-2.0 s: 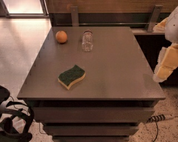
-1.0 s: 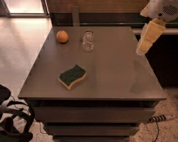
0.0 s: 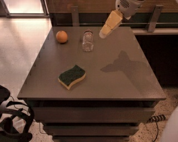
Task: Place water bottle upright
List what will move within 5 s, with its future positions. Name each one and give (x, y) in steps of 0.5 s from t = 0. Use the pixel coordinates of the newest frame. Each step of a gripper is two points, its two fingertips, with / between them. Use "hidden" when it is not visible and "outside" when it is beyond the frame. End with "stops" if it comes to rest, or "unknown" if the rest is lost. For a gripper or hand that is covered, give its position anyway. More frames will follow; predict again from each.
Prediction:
two-finger robot gripper: (102, 36)/(128, 18) (94, 29)/(124, 17) (89, 27)/(120, 18) (84, 26)/(117, 19) (78, 27)/(112, 22) (74, 30)/(108, 24) (71, 30)/(104, 24) (70, 31)/(102, 26) (71, 33)/(103, 29) (72, 35)/(104, 31) (72, 37)/(103, 34)

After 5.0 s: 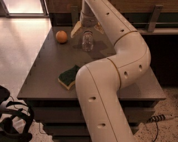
clear plastic water bottle: (88, 41) (88, 41) (88, 41) (88, 40) (87, 39) (89, 37) (95, 32) (102, 26) (108, 21) (110, 15) (108, 10)
two-finger robot gripper: (72, 37)/(103, 34) (74, 39)/(102, 36) (79, 42)/(98, 39) (81, 43)/(95, 39) (81, 42)/(93, 39) (83, 41)/(95, 37) (89, 36)/(101, 32) (96, 30)/(108, 26) (102, 25)/(114, 21) (104, 19)/(114, 14) (103, 15)/(112, 10)

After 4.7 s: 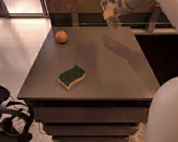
clear plastic water bottle: (110, 13) (107, 9) (104, 6) (100, 9) (98, 12) (97, 15) (97, 17) (99, 20) (101, 22) (99, 22) (100, 24)
two-finger robot gripper: (104, 17)/(114, 12) (102, 14)/(111, 9) (99, 11)/(107, 6) (96, 16)/(104, 10) (94, 19)/(102, 14) (94, 22)/(101, 17) (93, 25)/(100, 19) (96, 28)/(102, 21) (97, 29)/(103, 22) (96, 31)/(102, 23) (97, 33)/(103, 26)

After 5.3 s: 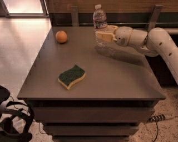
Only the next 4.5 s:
clear plastic water bottle: (100, 26) (101, 26) (102, 24) (100, 25) (100, 27) (100, 30) (100, 32) (102, 33) (103, 33) (104, 34)
two-finger robot gripper: (97, 35)/(103, 27) (98, 34)/(104, 27) (98, 33)/(104, 26) (96, 33)/(102, 26) (96, 35)/(102, 28) (96, 37)/(102, 30) (96, 38)/(103, 32) (97, 39)/(104, 32) (98, 40)/(106, 33) (98, 40)/(106, 33)

